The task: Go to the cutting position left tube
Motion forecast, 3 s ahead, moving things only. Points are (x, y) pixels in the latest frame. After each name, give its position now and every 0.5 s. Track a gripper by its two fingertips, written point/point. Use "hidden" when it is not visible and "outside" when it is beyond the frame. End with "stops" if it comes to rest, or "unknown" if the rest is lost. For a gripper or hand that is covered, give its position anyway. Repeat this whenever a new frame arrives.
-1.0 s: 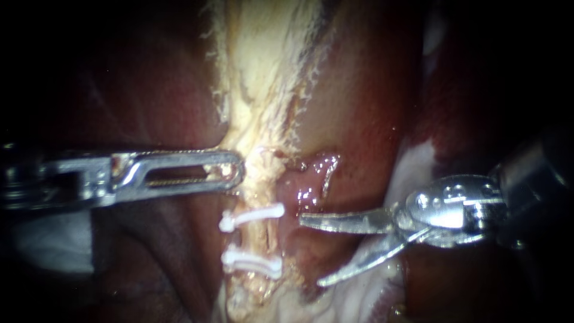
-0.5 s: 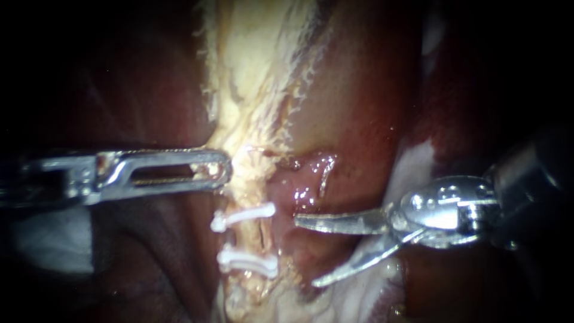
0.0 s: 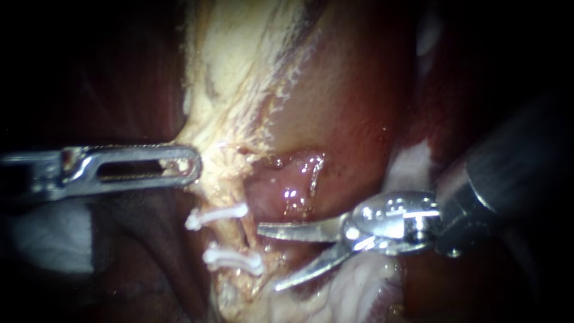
pale tissue tube with white clips: (226, 232) (213, 233) (207, 232) stops
left gripper: (200, 164)/(196, 169) (190, 165)/(187, 169) (185, 163)/(181, 168) stops
right gripper: (257, 228)/(274, 288) (229, 229)/(241, 281) (222, 229)/(234, 279) (219, 229)/(217, 276) (202, 231)/(198, 280) (180, 235)/(182, 284) (163, 235)/(169, 283)

